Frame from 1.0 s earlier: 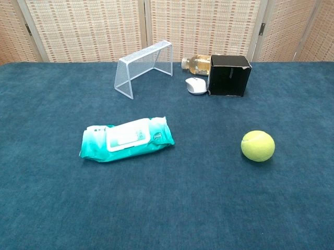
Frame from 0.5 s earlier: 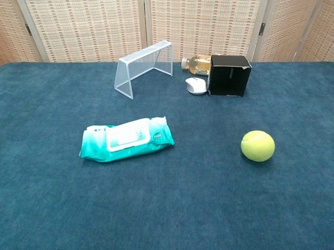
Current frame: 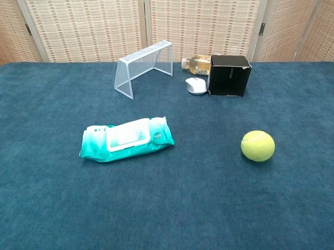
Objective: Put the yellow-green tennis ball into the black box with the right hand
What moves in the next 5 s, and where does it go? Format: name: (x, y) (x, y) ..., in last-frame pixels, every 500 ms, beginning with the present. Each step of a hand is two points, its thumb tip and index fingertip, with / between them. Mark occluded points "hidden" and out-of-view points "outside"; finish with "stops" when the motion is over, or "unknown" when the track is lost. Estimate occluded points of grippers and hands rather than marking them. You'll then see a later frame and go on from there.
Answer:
yellow-green tennis ball: (258, 146) (258, 146) (258, 146) (257, 133) (255, 120) (255, 111) (249, 101) (242, 96) (235, 91) (228, 87) (223, 82)
right robot hand: outside (304, 162)/(299, 174) (275, 162)/(270, 173) (269, 151)/(265, 160) (262, 133)/(259, 143) (261, 124)/(258, 132) (252, 114)/(250, 123) (244, 110)/(242, 118) (237, 104)/(236, 111) (235, 101)/(231, 103) (235, 100)/(223, 91)

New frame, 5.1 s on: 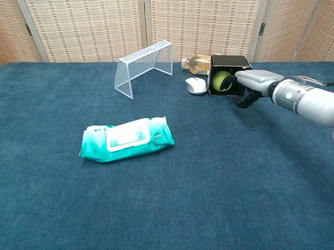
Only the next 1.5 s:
right robot hand: (235, 100)/(221, 89) (235, 113)/(220, 82) (234, 114)/(217, 78) (242, 108)/(225, 73)

